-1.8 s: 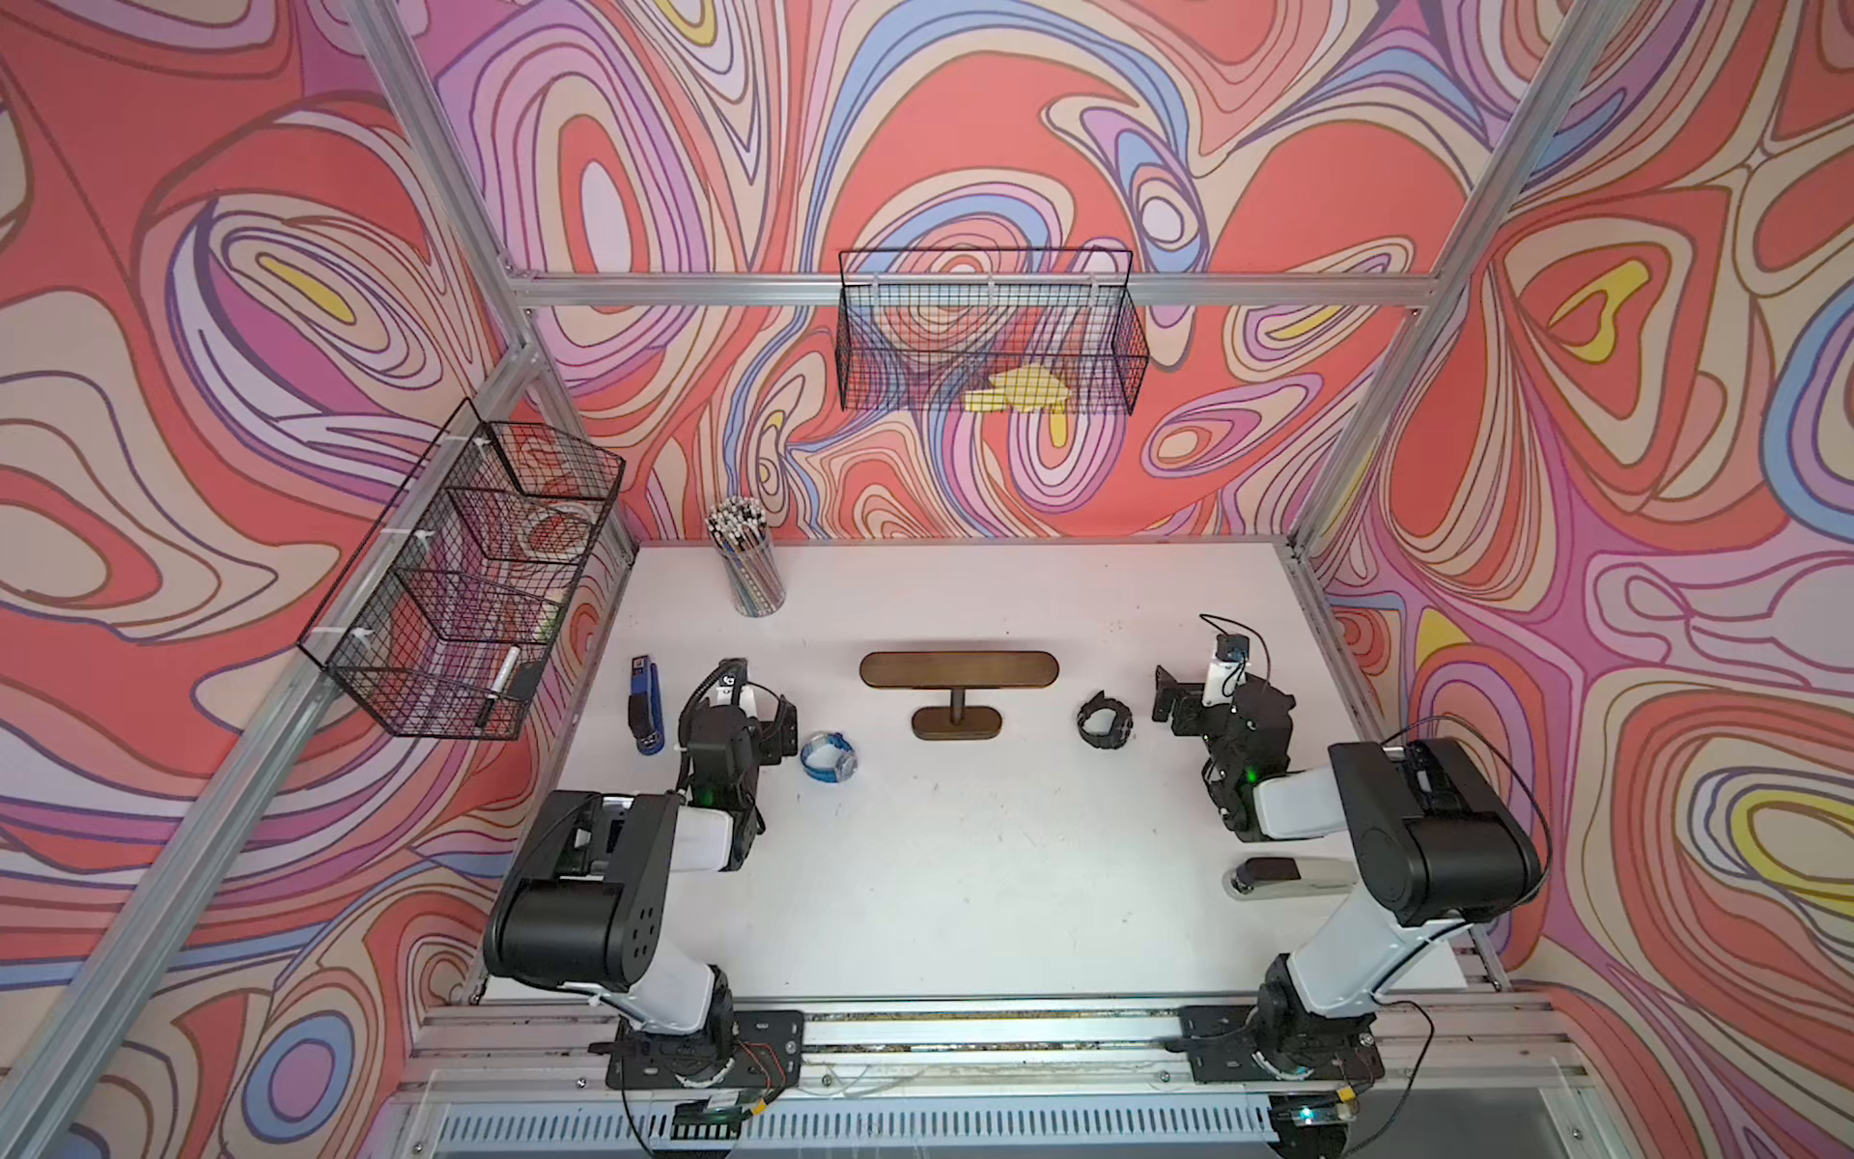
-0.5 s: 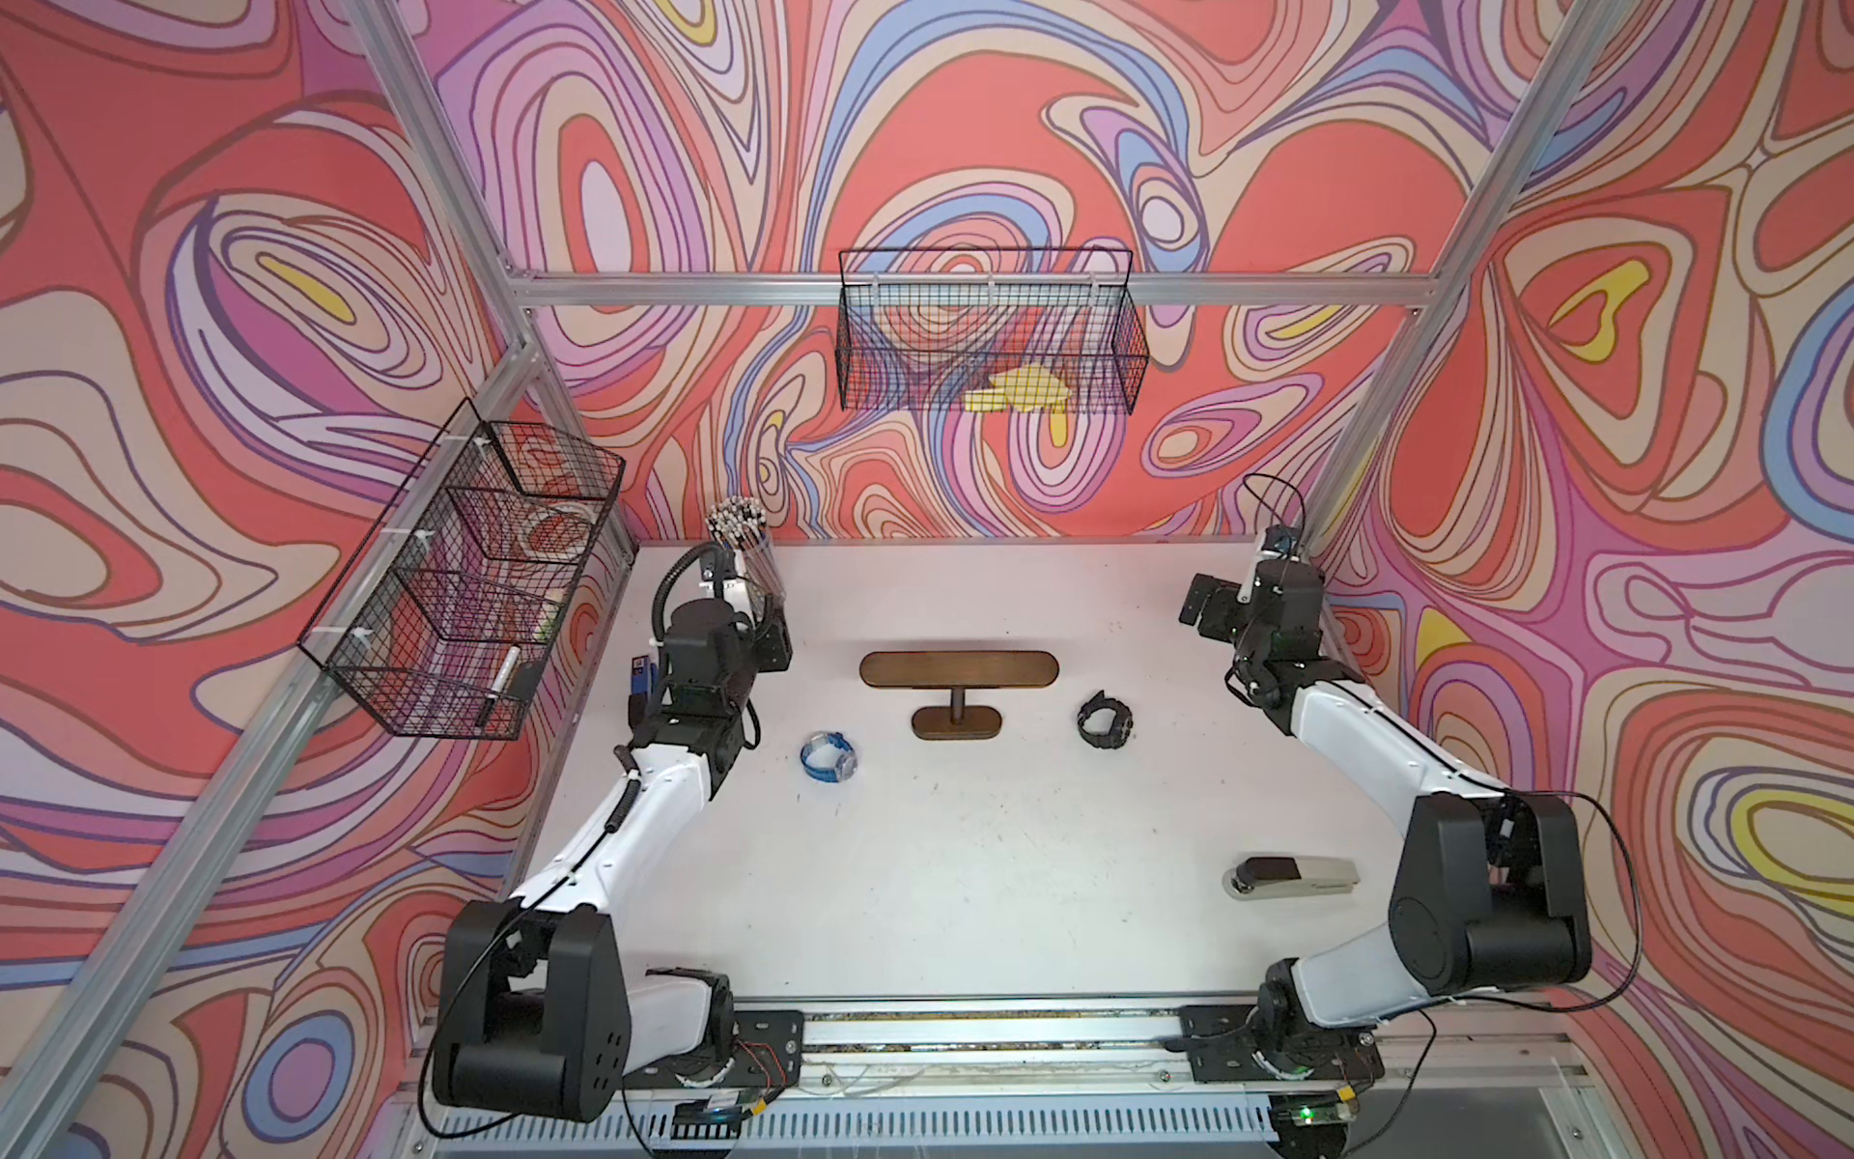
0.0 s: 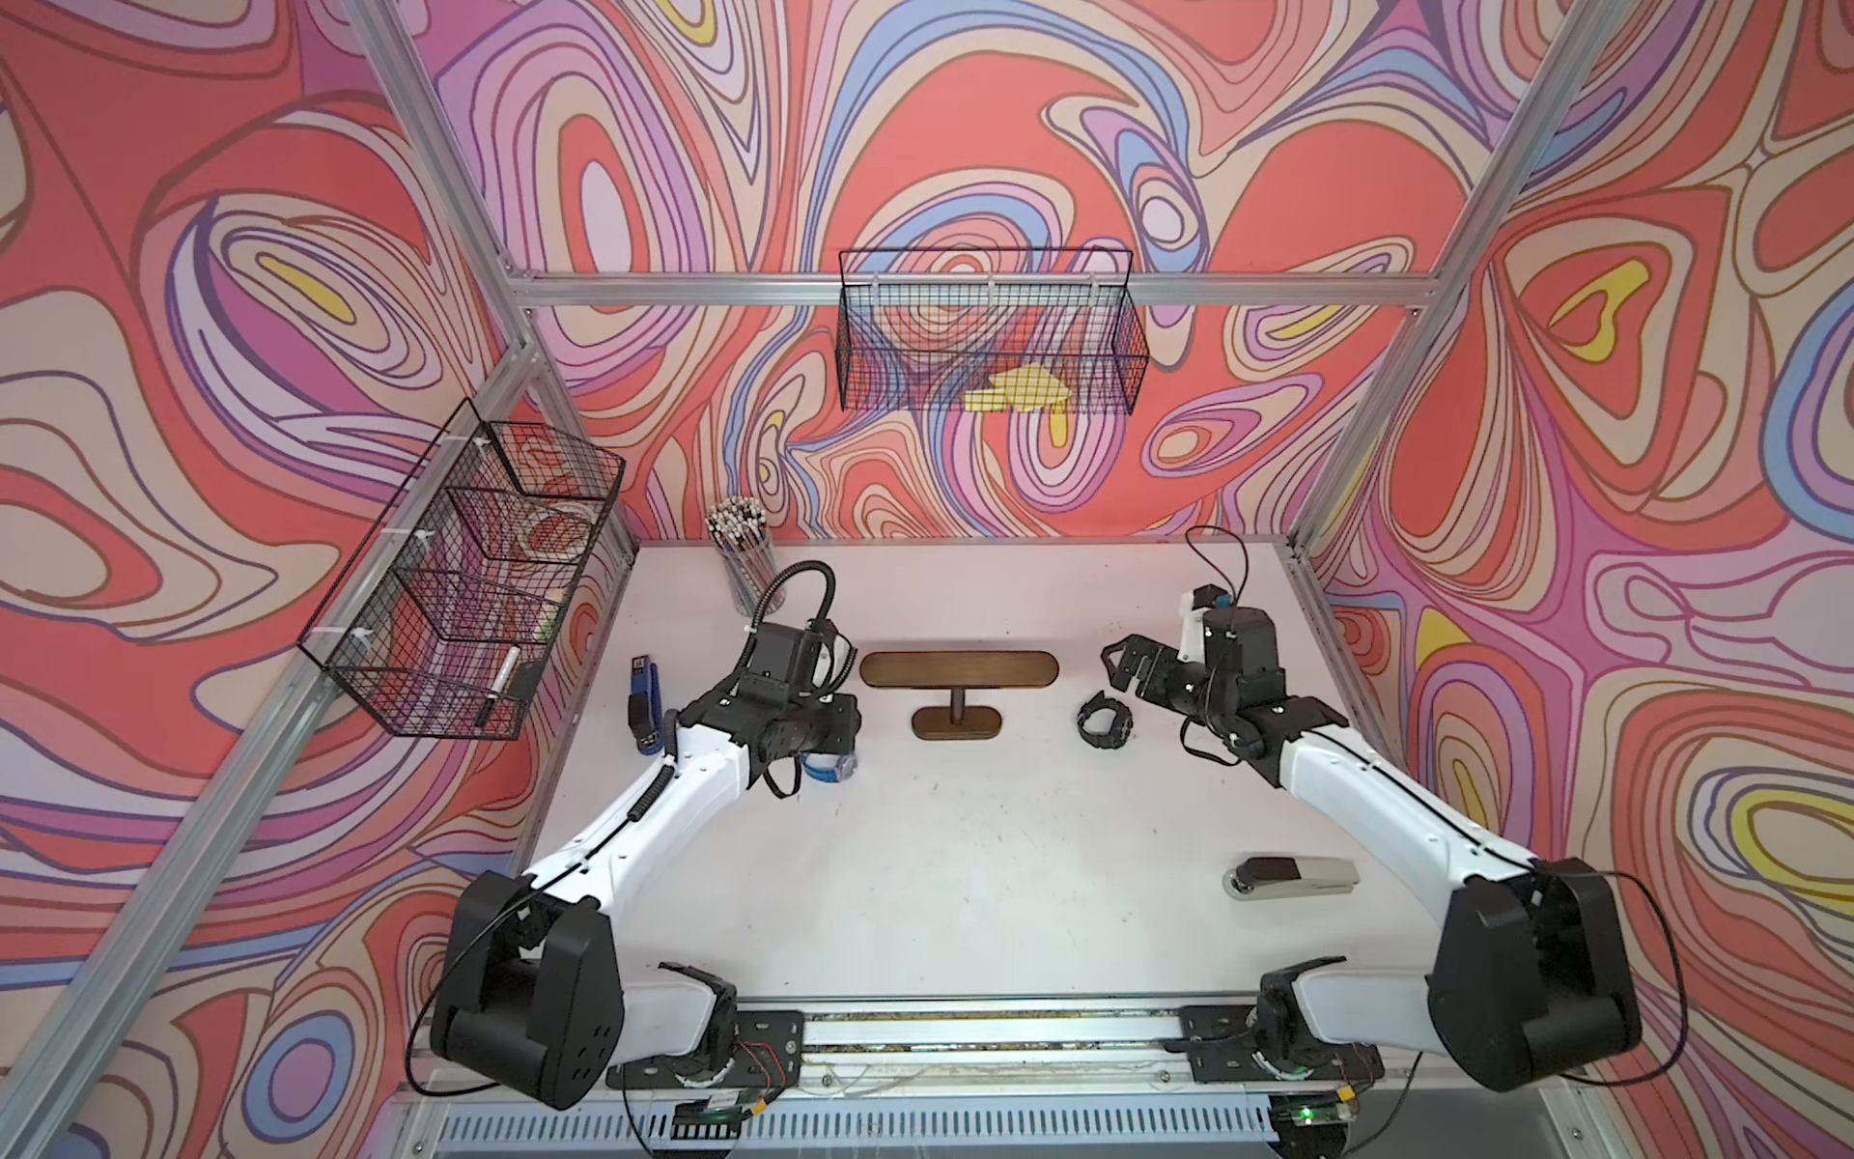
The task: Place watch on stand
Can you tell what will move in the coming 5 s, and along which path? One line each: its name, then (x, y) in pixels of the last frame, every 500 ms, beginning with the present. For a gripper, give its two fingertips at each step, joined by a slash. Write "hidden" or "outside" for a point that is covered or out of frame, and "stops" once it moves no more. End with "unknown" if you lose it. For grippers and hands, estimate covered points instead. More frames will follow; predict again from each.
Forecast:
blue watch: (829, 756) (829, 756) (829, 756) (829, 756) hidden hidden (892, 692) (941, 646) (952, 622) stops
robot's left gripper: (835, 720)/(861, 722) (837, 745)/(862, 746) (831, 753)/(857, 754) (833, 757)/(857, 757) (835, 767)/(857, 767) (841, 774)/(851, 774) (899, 688)/(909, 687) (952, 637)/(953, 633) stops
robot's right gripper: (1106, 653)/(1163, 675) (1004, 713)/(1059, 727) (948, 725)/(1001, 736) (947, 726)/(1001, 735) (948, 729)/(1002, 736) (948, 731)/(1003, 737) (966, 675)/(1029, 662) (987, 647)/(1050, 622) (1005, 627)/(1047, 604) (975, 623)/(1003, 603) (958, 622)/(976, 606)

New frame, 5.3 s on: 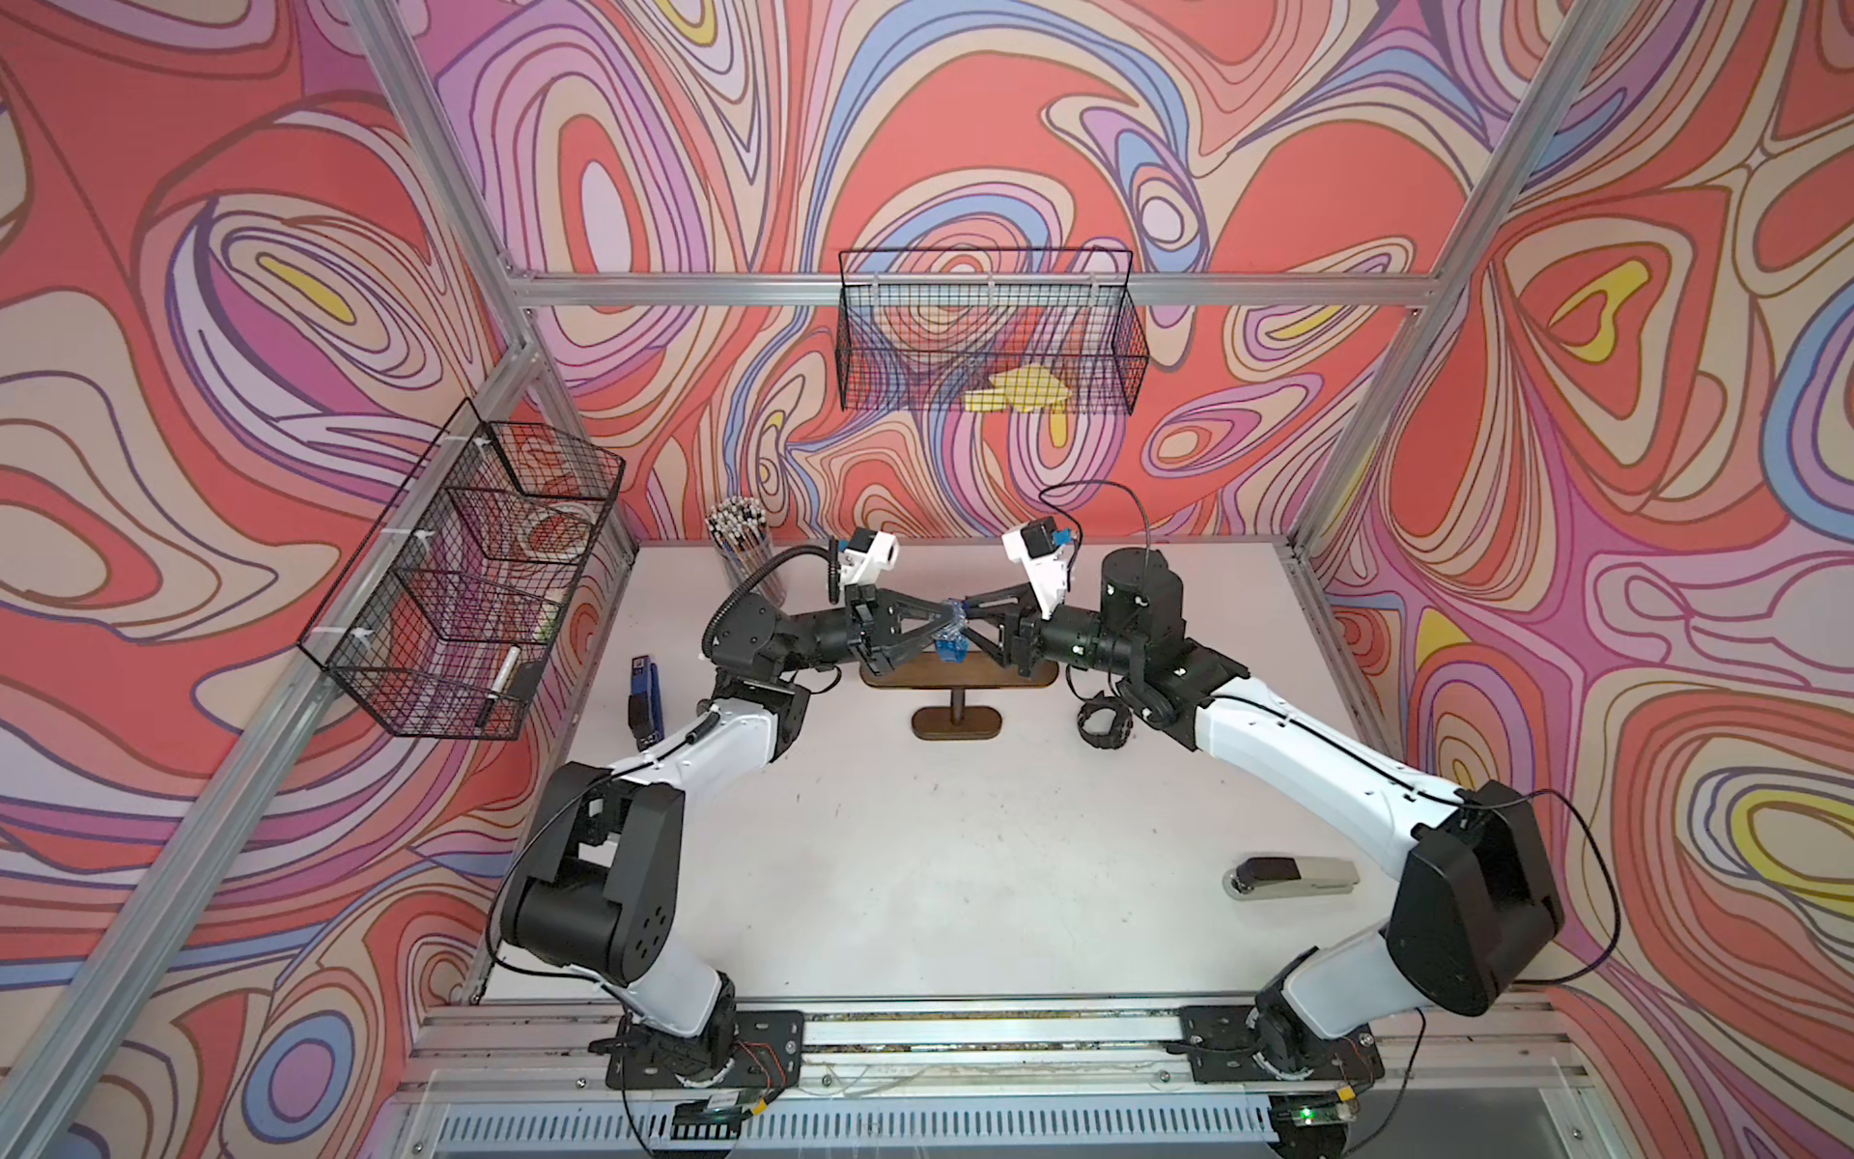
blue watch: (950, 632) (950, 632) (950, 629) (959, 608) (930, 684) (921, 704) stops
robot's left gripper: (956, 624)/(954, 619) (956, 623)/(954, 617) (903, 586)/(904, 558) (826, 637)/(899, 664) (846, 697)/(907, 723) (880, 683)/(933, 699) (887, 691)/(936, 704) (880, 680)/(924, 689) (893, 680)/(932, 686) stops
robot's right gripper: (951, 618)/(966, 604) (946, 614)/(949, 611) (953, 620)/(957, 616) (967, 603)/(972, 600) (939, 676)/(944, 673) (924, 691)/(928, 687) stops

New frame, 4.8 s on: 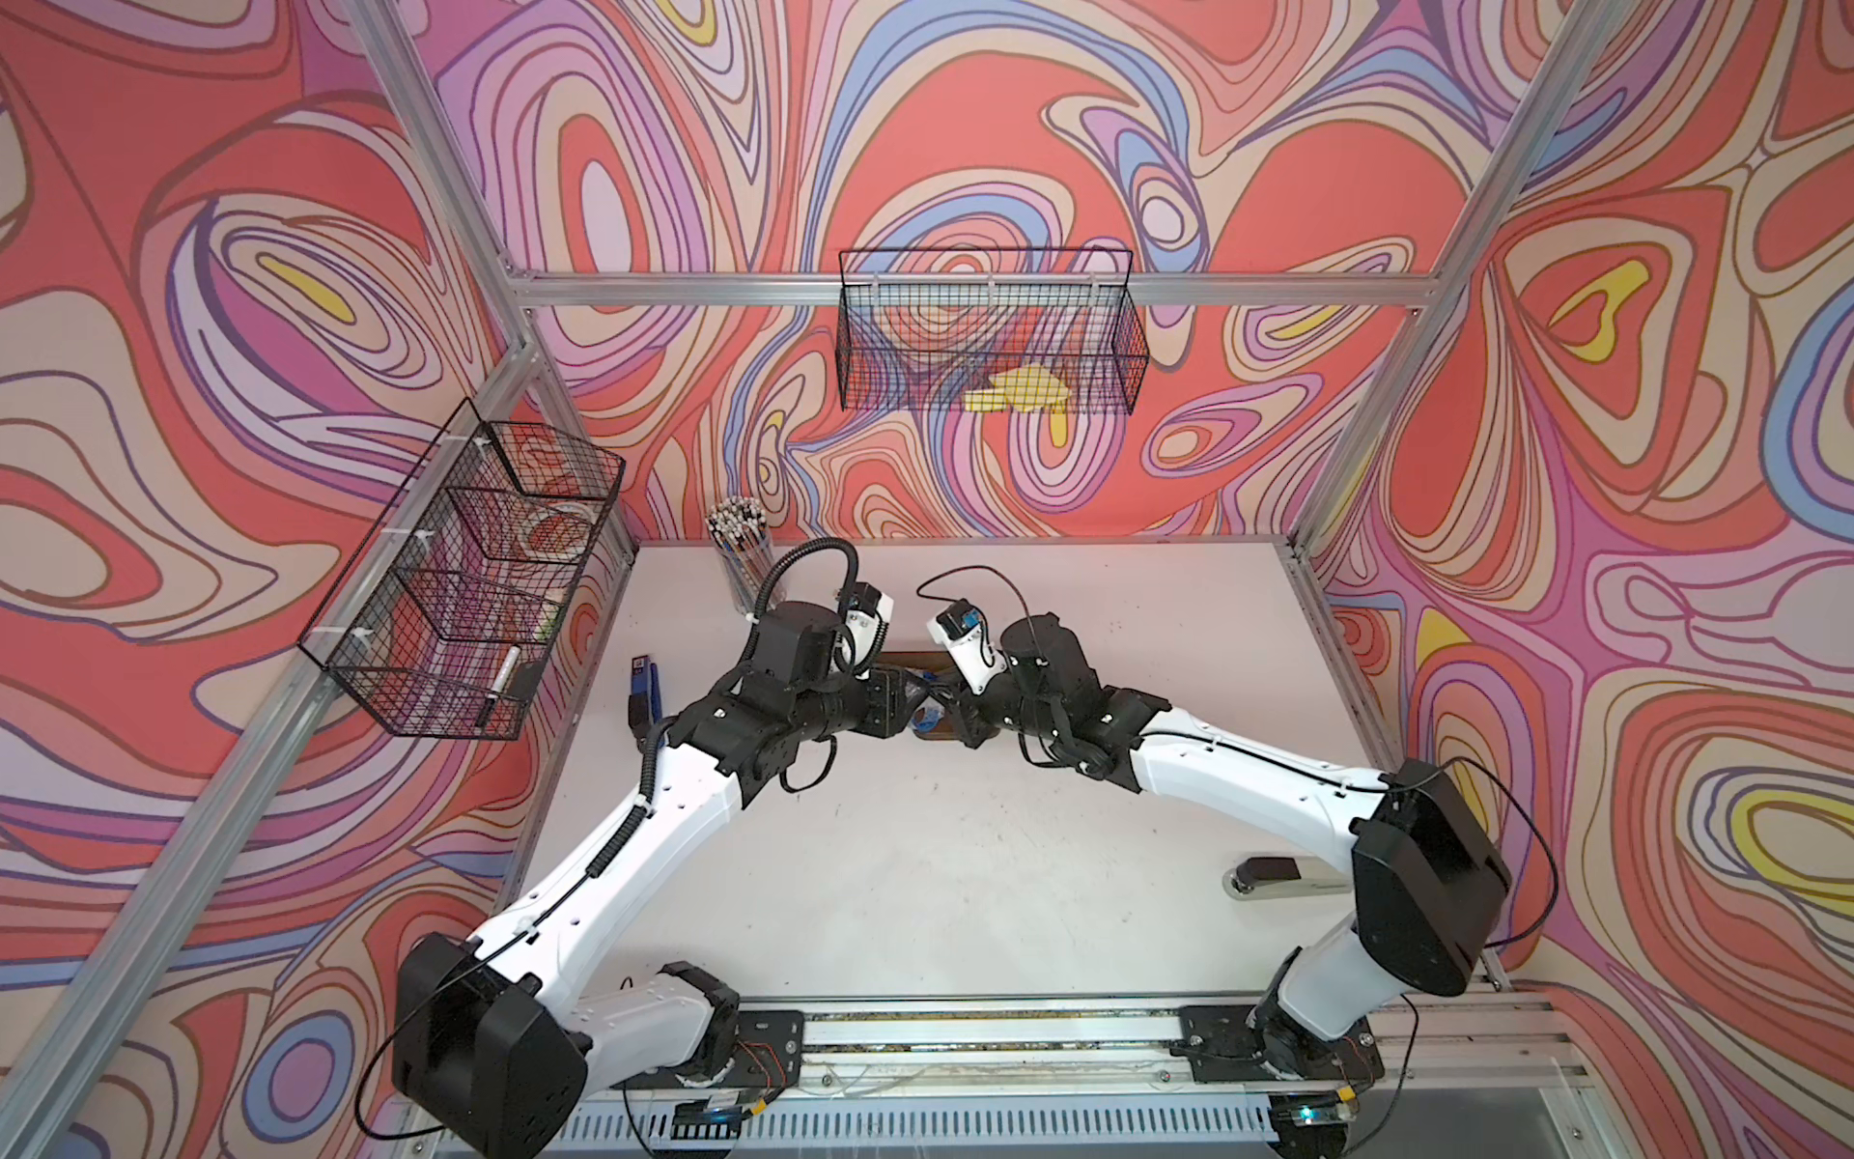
robot's left gripper: (900, 683)/(927, 687) (887, 681)/(915, 686) (823, 651)/(856, 654) (802, 670)/(835, 672) (818, 663)/(849, 666) (828, 663)/(859, 665) (847, 656)/(877, 658) (864, 656)/(894, 657) (887, 657)/(917, 658) (917, 659)/(947, 662) (917, 659)/(949, 662)
robot's right gripper: (925, 687)/(930, 682) (920, 691)/(947, 668) (1004, 615)/(1049, 606) (1043, 649)/(1068, 650) (1046, 671)/(1067, 673) stops

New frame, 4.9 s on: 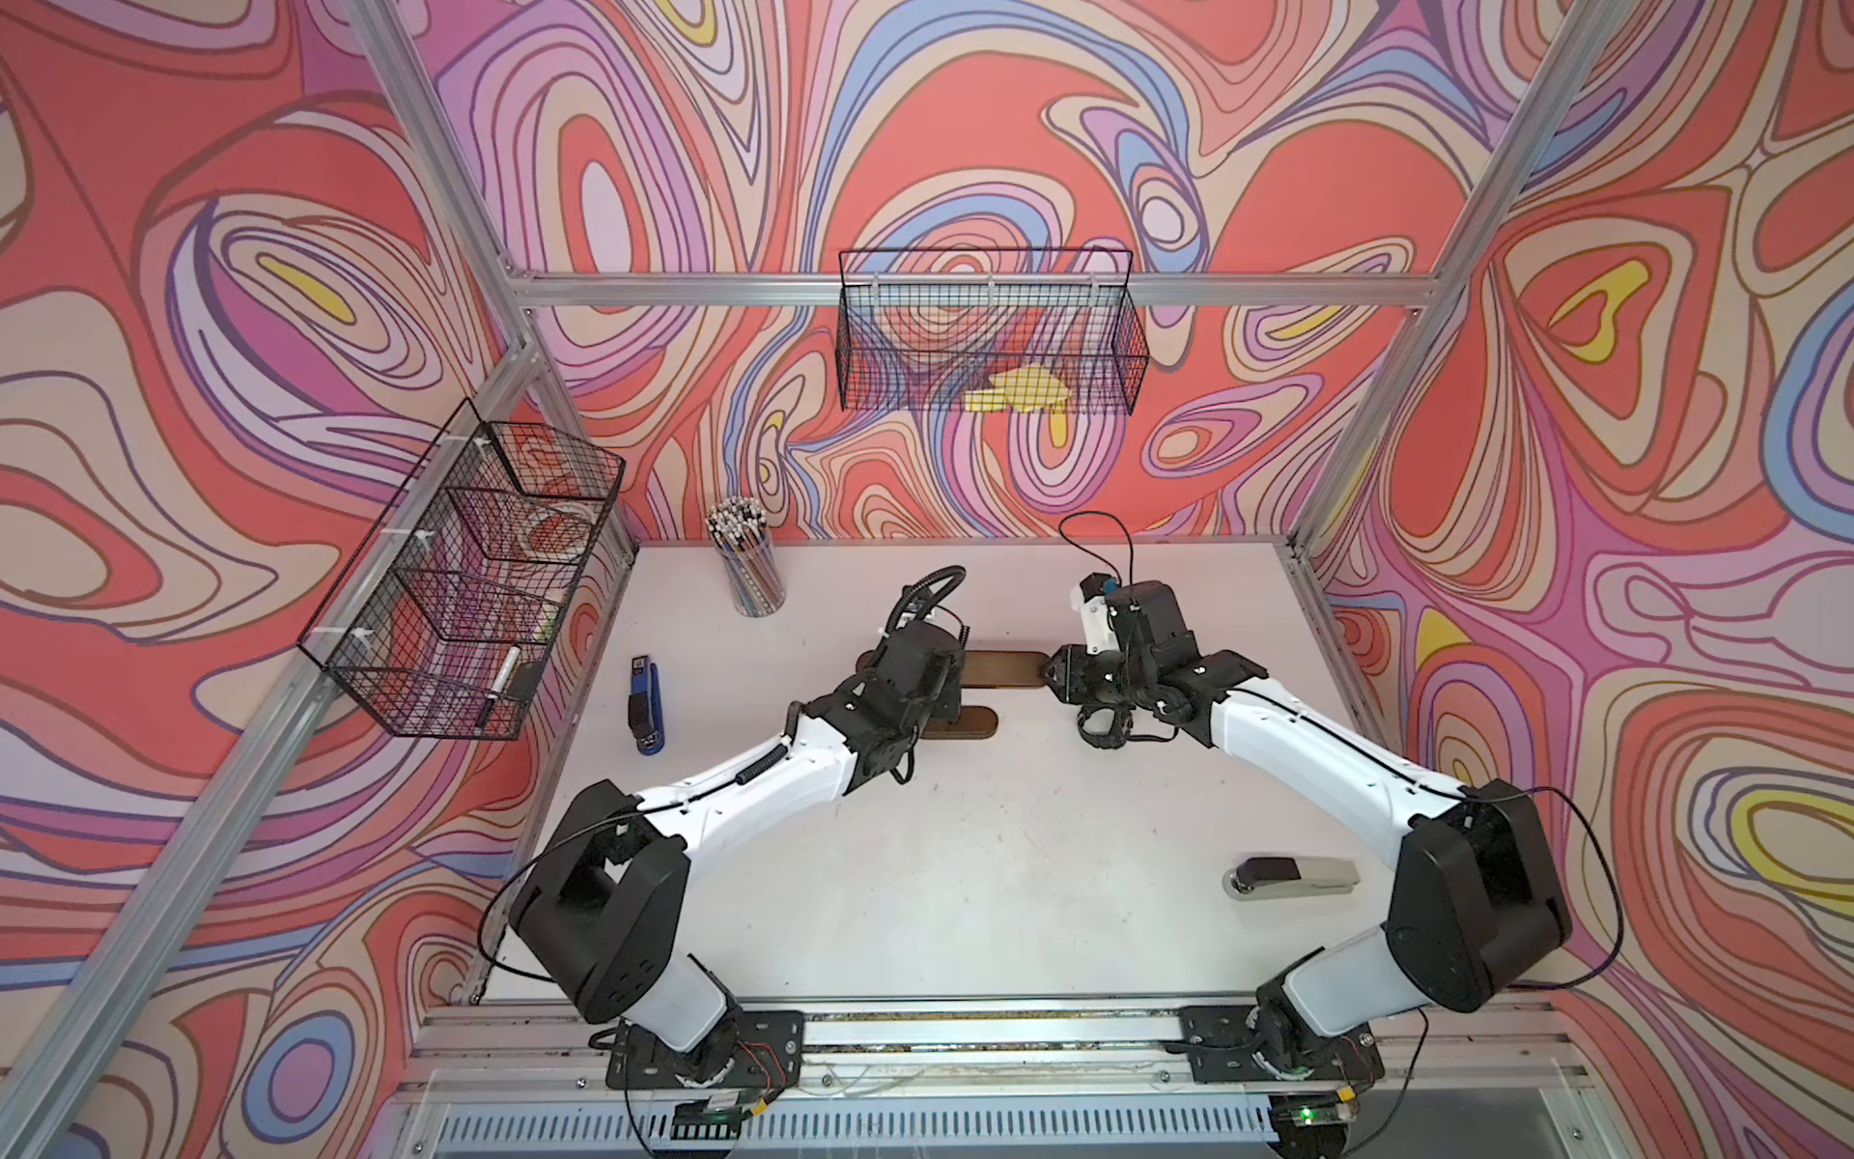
black watch: (1104, 721) (1104, 721) (1104, 721) (1104, 721) (1104, 721) (1104, 721) (1105, 720) (1109, 706) (1118, 682) stops
robot's left gripper: (917, 659)/(948, 661) (917, 660)/(959, 663) (909, 656)/(962, 661) (900, 631)/(962, 641) (943, 669)/(996, 694) (950, 696)/(999, 721) (958, 701)/(1005, 724) (967, 700)/(1011, 719) (1055, 685)/(1095, 699) (1080, 679)/(1116, 689) (1093, 669)/(1124, 678)
robot's right gripper: (1040, 671)/(1057, 672) (1040, 671)/(1057, 672) (1043, 672)/(1063, 672) (1062, 670)/(1105, 670) (1111, 707)/(1145, 714) (1106, 717)/(1131, 723) (1113, 717)/(1128, 721) (1122, 716)/(1134, 718) (1139, 678)/(1152, 681) stops

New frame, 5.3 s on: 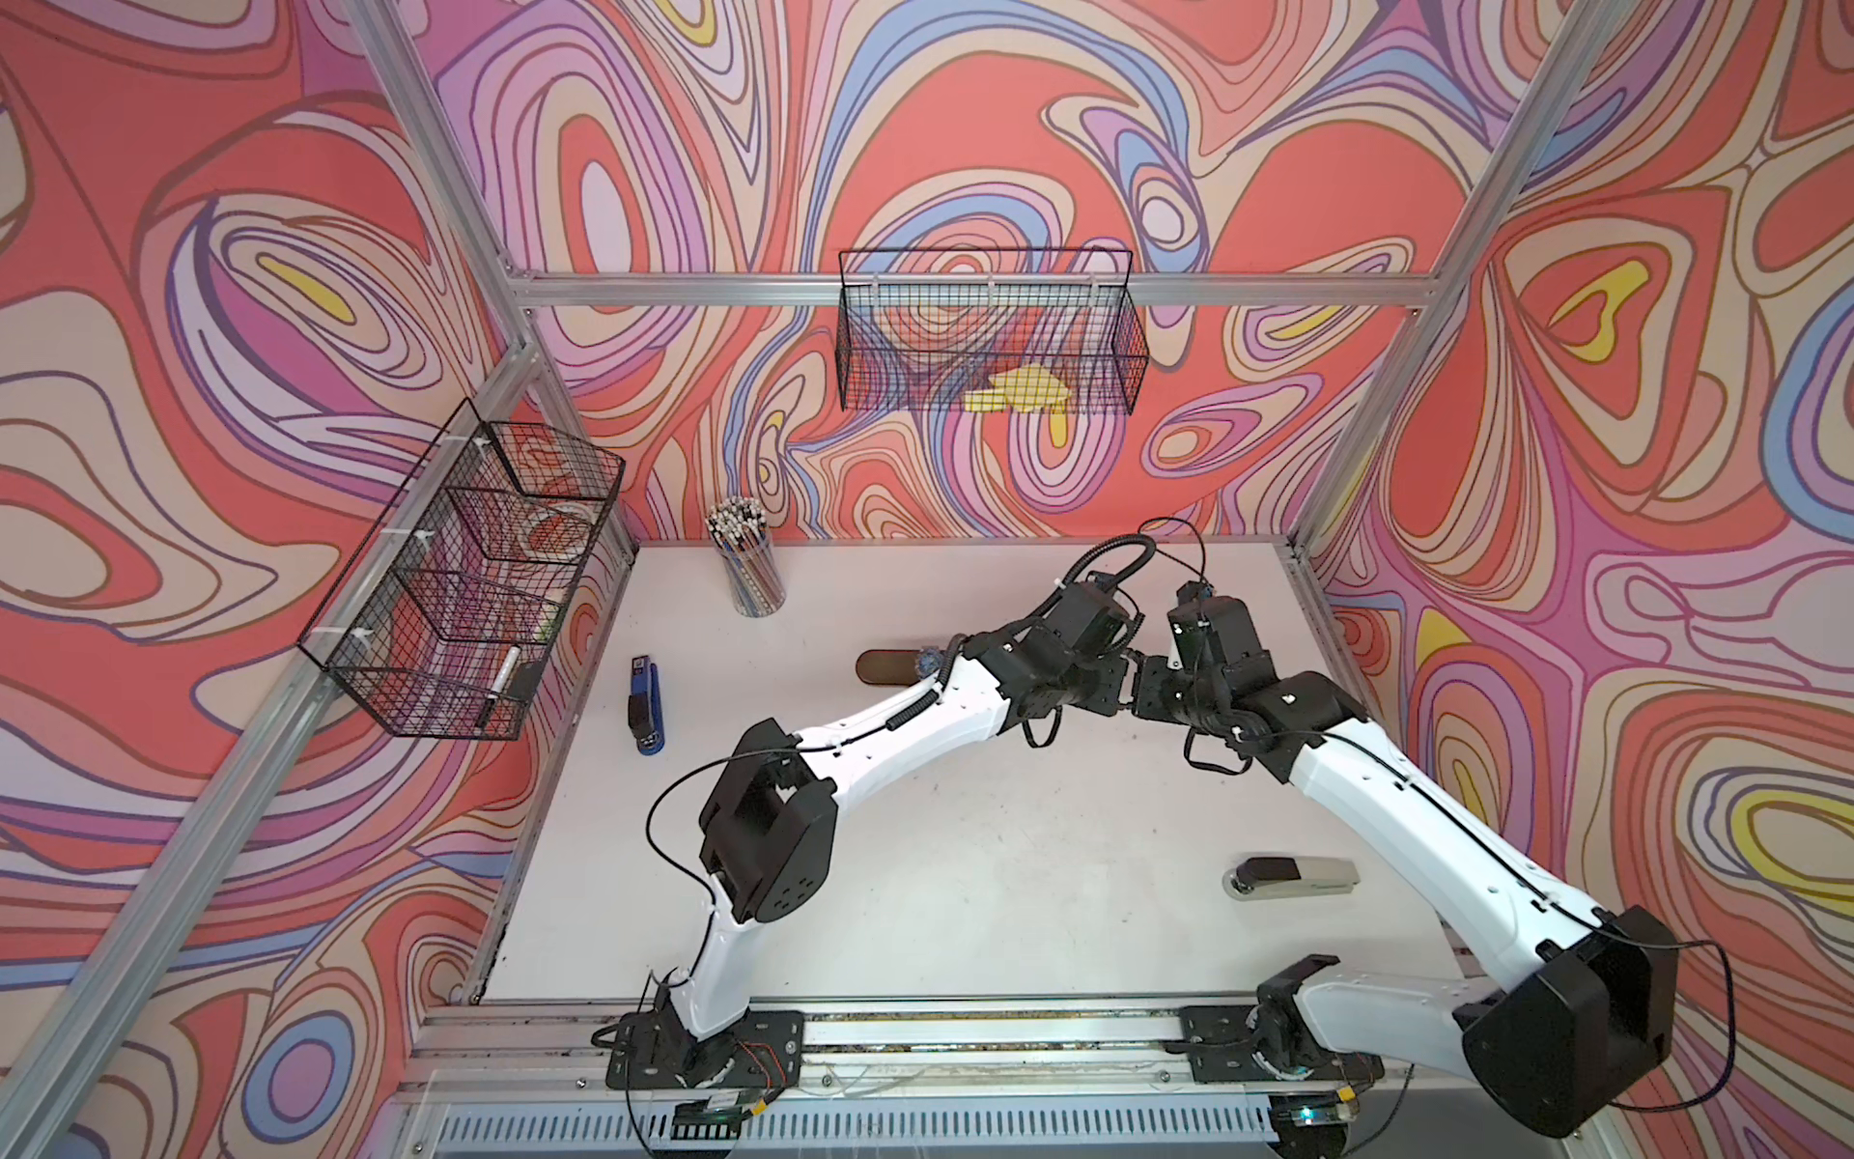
black watch: (1130, 681) (1115, 674) (1099, 648) (1103, 642) (1099, 638) (1094, 635) (1092, 635) (1092, 635) (1103, 642) (1093, 660) (1073, 668)
robot's left gripper: (1098, 672)/(1116, 677) (1101, 670)/(1107, 671) (1084, 644)/(1089, 645) (1090, 637)/(1095, 639) (1082, 630)/(1087, 633) (1079, 627)/(1084, 629) (1079, 627)/(1084, 629) (1075, 627)/(1080, 629) (958, 581)/(995, 588) (836, 654)/(865, 652) (844, 660)/(871, 657)
robot's right gripper: (1139, 680)/(1153, 682) (1123, 667)/(1164, 672) (1119, 620)/(1168, 628) (1111, 622)/(1146, 633) (1106, 636)/(1137, 647) (1098, 644)/(1131, 656) (1092, 638)/(1119, 648) (1092, 638)/(1117, 647) (1113, 642)/(1147, 651) (1084, 668)/(1125, 671) (1058, 676)/(1098, 678)

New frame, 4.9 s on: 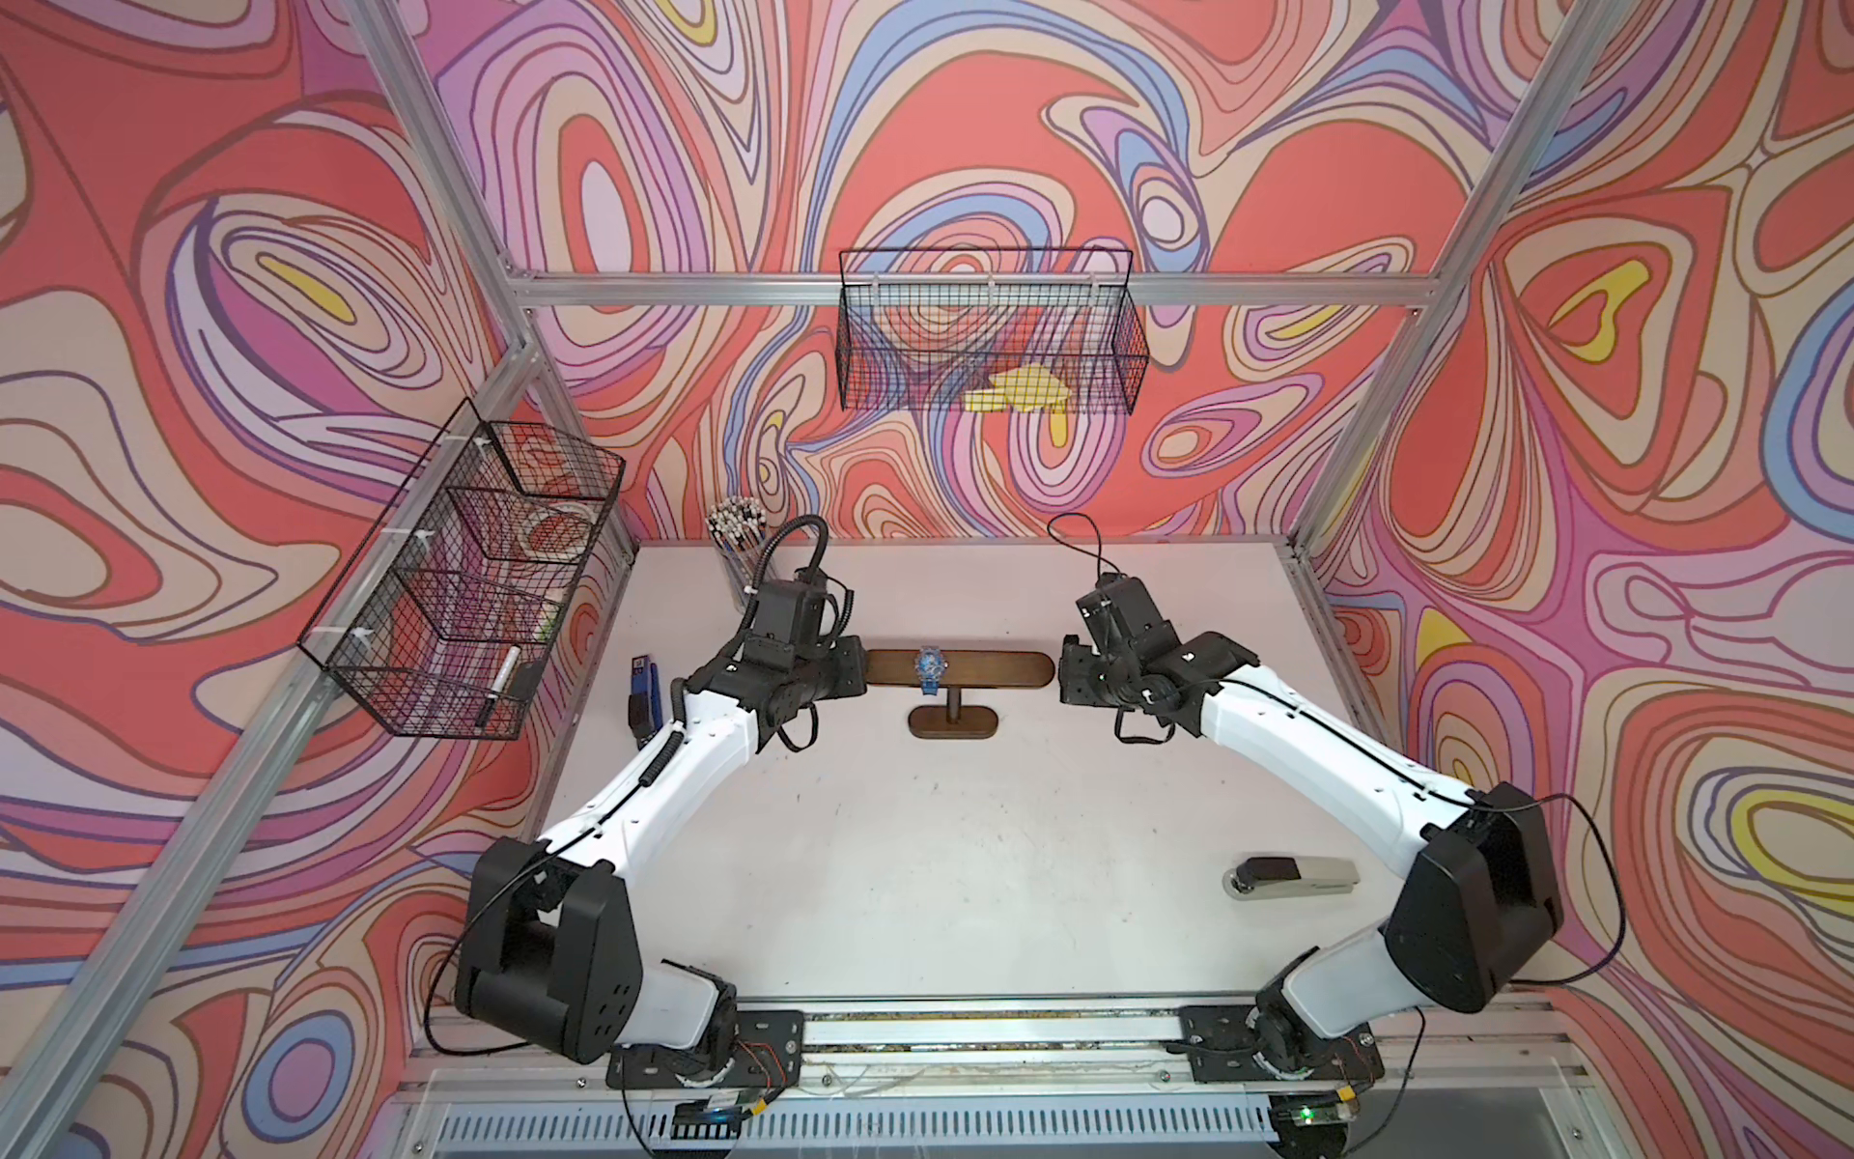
black watch: (1075, 669) (1066, 665) (1055, 664) (1041, 664) (1024, 664) (1001, 664) (986, 666) stops
robot's right gripper: (1062, 674)/(1102, 676) (1051, 668)/(1092, 670) (1042, 665)/(1082, 667) (1027, 665)/(1067, 666) (1011, 665)/(1051, 665) (989, 667)/(1029, 665) (975, 669)/(1015, 666) stops

